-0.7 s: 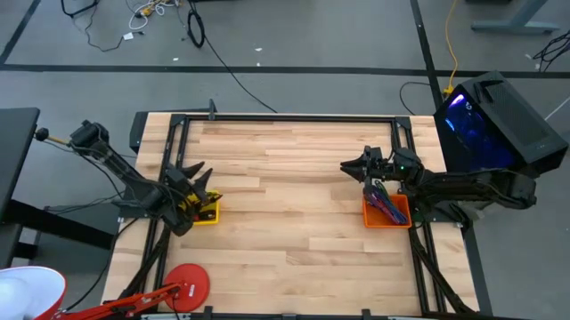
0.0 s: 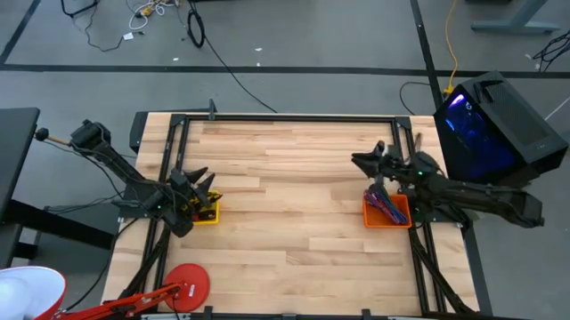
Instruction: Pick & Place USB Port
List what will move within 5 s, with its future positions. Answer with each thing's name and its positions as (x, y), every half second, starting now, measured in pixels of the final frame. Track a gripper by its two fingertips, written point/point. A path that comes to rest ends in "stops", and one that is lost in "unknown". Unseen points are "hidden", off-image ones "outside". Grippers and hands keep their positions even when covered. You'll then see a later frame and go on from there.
black cable bundle: (200, 207) (199, 211) (197, 215) stops
robot's left gripper: (209, 169)/(215, 174) (209, 169)/(215, 174) (214, 183)/(220, 189) (215, 191)/(220, 196) (214, 184)/(217, 185) (208, 162)/(210, 161) (205, 156)/(207, 154) (205, 156)/(207, 154) (205, 149)/(211, 156) (215, 162)/(218, 171) (222, 172)/(224, 182)
robot's right gripper: (351, 159)/(351, 155) (397, 157)/(395, 152) (402, 158)/(400, 153) (394, 160)/(392, 154) (394, 160)/(392, 155) (377, 164)/(375, 160) (370, 167)/(369, 163) (372, 152)/(372, 148) (356, 174)/(357, 170) stops

